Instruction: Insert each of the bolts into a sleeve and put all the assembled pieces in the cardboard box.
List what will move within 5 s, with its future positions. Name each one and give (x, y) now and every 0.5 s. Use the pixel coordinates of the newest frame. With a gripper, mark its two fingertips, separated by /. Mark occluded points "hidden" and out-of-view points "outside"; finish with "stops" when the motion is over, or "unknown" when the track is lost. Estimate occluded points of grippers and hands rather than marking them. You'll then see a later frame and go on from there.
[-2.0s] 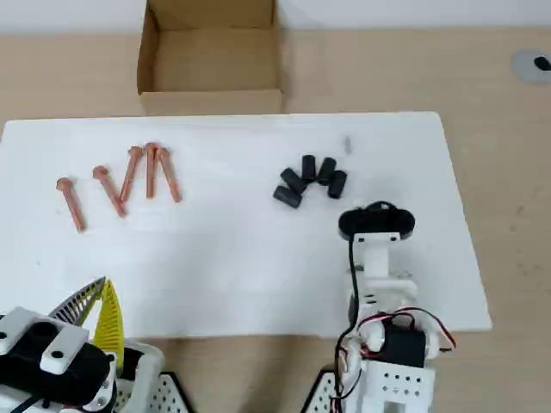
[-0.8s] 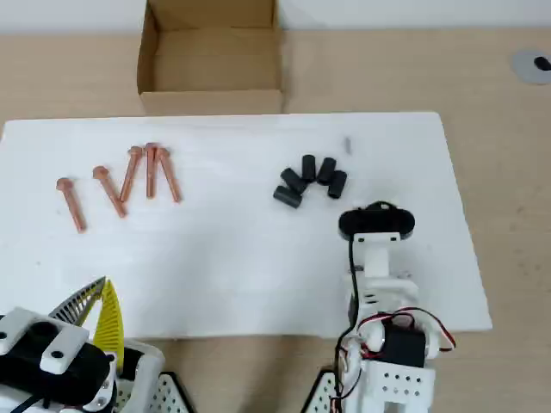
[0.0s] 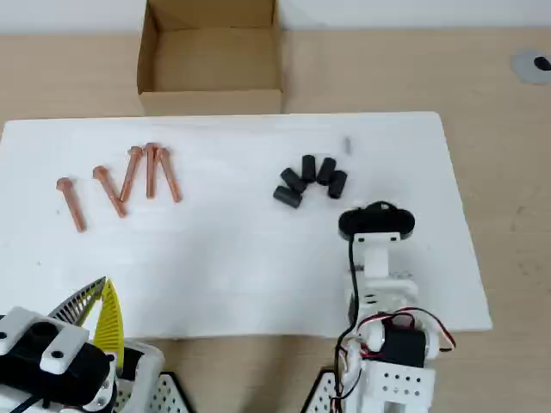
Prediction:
left gripper: (104, 277)/(109, 280) (104, 277)/(109, 280) (104, 277)/(109, 280) (104, 277)/(109, 280) (104, 277)/(109, 280) (104, 277)/(109, 280) (104, 277)/(109, 280) (104, 277)/(109, 280) (72, 254)/(78, 253) (40, 231)/(47, 226) (41, 215)/(53, 206)
right gripper: (367, 232)/(374, 232) (367, 232)/(374, 232) (367, 232)/(374, 232) (367, 232)/(374, 232) (367, 232)/(374, 232) (367, 232)/(374, 232) (367, 232)/(374, 232) (367, 232)/(374, 232) (374, 229)/(381, 229) (381, 225)/(387, 225) (396, 176)/(403, 176)

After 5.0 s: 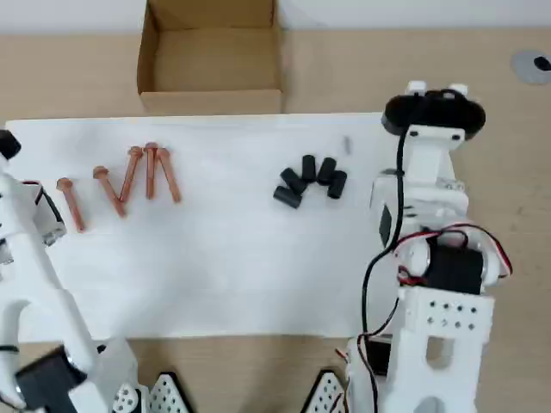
copper bolt: (71, 204) (71, 204) (71, 204) (71, 204) (69, 206) (76, 206) (62, 190) (56, 201) (54, 231) (40, 249) (40, 249)
left gripper: (41, 215)/(53, 206) (41, 200)/(59, 187) (47, 199)/(65, 184) (56, 202)/(75, 186) (59, 200)/(74, 187) (65, 200)/(75, 194) (49, 178)/(59, 171) (46, 192)/(56, 186) (51, 231)/(63, 225) (35, 250)/(48, 244) (35, 250)/(48, 244)
right gripper: (396, 176)/(403, 176) (396, 174)/(403, 175) (396, 174)/(403, 175) (391, 179)/(398, 180) (391, 179)/(398, 180) (391, 179)/(398, 180) (377, 181)/(385, 182) (344, 182)/(354, 179) (299, 182)/(311, 173) (293, 198)/(303, 178) (287, 205)/(298, 184)

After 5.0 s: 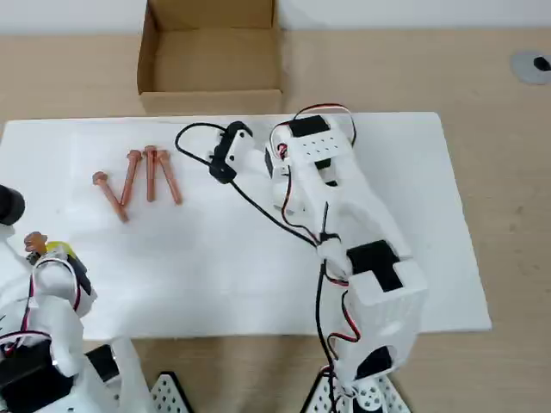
copper bolt: (40, 249) (40, 249) (40, 249) (40, 249) (40, 249) (40, 249) (40, 249) (40, 249) (40, 249) (39, 248) (27, 238)
left gripper: (35, 250)/(48, 244) (35, 250)/(48, 244) (35, 250)/(48, 244) (35, 250)/(48, 244) (35, 250)/(48, 244) (35, 250)/(48, 244) (35, 250)/(48, 244) (35, 250)/(48, 244) (35, 250)/(48, 244) (34, 249)/(47, 243) (21, 237)/(34, 229)
right gripper: (287, 205)/(298, 184) (285, 199)/(296, 178) (285, 194)/(297, 174) (288, 197)/(303, 178) (288, 199)/(301, 179) (287, 199)/(299, 180) (287, 199)/(298, 180) (287, 199)/(297, 181) (290, 195)/(298, 181) (296, 174)/(306, 161) (304, 137)/(318, 126)

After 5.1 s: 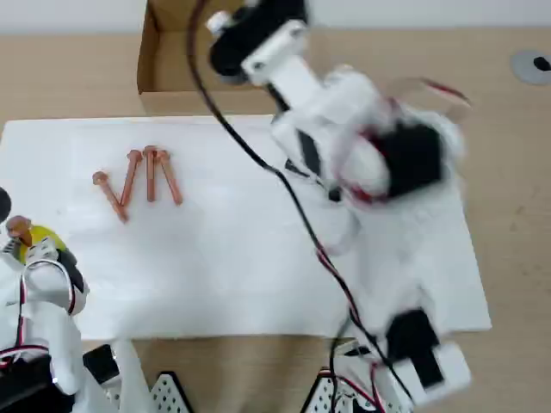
copper bolt: (25, 236) (135, 163) (193, 152) (216, 127) (231, 102) (263, 100) (315, 139) (307, 136) (309, 146) (307, 149) (305, 139)
black sleeve: hidden hidden (397, 198) (365, 178) (326, 176) (312, 174) (308, 176) (307, 176) stops
left gripper: (18, 235)/(31, 226) (128, 160)/(149, 157) (185, 147)/(206, 147) (205, 119)/(230, 119) (215, 90)/(245, 89) (244, 86)/(278, 87) (307, 127)/(332, 143) (298, 121)/(323, 139) (303, 133)/(326, 149) (298, 135)/(322, 150) (280, 123)/(311, 140)
right gripper: (306, 129)/(320, 119) (381, 153)/(399, 148) (387, 205)/(407, 205) (353, 183)/(375, 181) (314, 181)/(336, 175) (300, 178)/(323, 170) (296, 181)/(319, 172) stops

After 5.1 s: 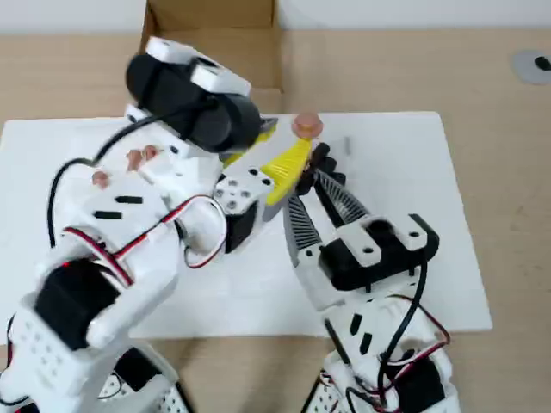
copper bolt: (305, 138) (304, 164) (292, 128) (276, 67) (259, 19) (248, 22) (249, 33) hidden hidden (259, 62) (259, 62)
black sleeve: (305, 179) (303, 180) (291, 140) (276, 79) (266, 34) hidden hidden hidden hidden (264, 70) (264, 70)
left gripper: (276, 120)/(309, 139) (256, 121)/(298, 144) (192, 145)/(237, 161) (140, 189)/(184, 199) (132, 238)/(173, 248) (131, 260)/(166, 269) (123, 265)/(151, 272) (107, 249)/(139, 249) (85, 211)/(117, 201) (80, 191)/(105, 179) (84, 194)/(106, 178)
right gripper: (293, 182)/(316, 171) (290, 182)/(315, 173) (278, 141)/(303, 132) (264, 81)/(287, 73) (249, 33)/(269, 27) (240, 35)/(258, 29) (240, 44)/(263, 36) (236, 36)/(269, 26) (258, 40)/(289, 32) (299, 66)/(328, 61) (318, 77)/(347, 74)

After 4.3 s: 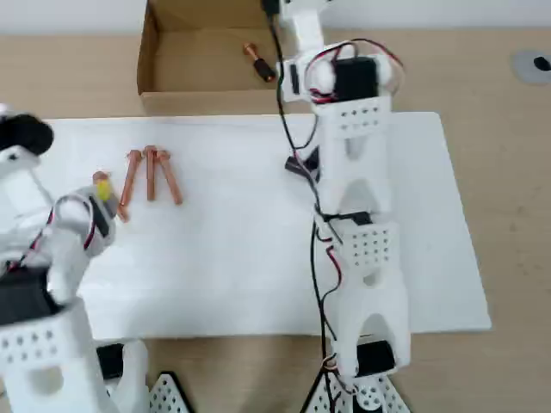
copper bolt: (110, 196) (110, 196) (110, 196) (110, 196) (111, 196) (109, 194) (109, 190) (98, 185) (87, 193) (87, 197) (89, 199)
left gripper: (79, 189)/(104, 179) (82, 193)/(105, 178) (85, 196)/(107, 177) (89, 199)/(108, 177) (93, 197)/(111, 178) (98, 186)/(109, 178) (99, 178)/(111, 170) (91, 178)/(103, 172) (81, 189)/(94, 182) (82, 192)/(95, 185) (84, 193)/(97, 187)
right gripper: (291, 62)/(320, 56) (310, 73)/(339, 69) (329, 84)/(358, 82) (345, 97)/(375, 97) (350, 115)/(379, 114) (349, 133)/(377, 130) (327, 155)/(350, 142) (313, 170)/(329, 148) (306, 167)/(319, 144) (298, 162)/(311, 139) (294, 166)/(307, 145)

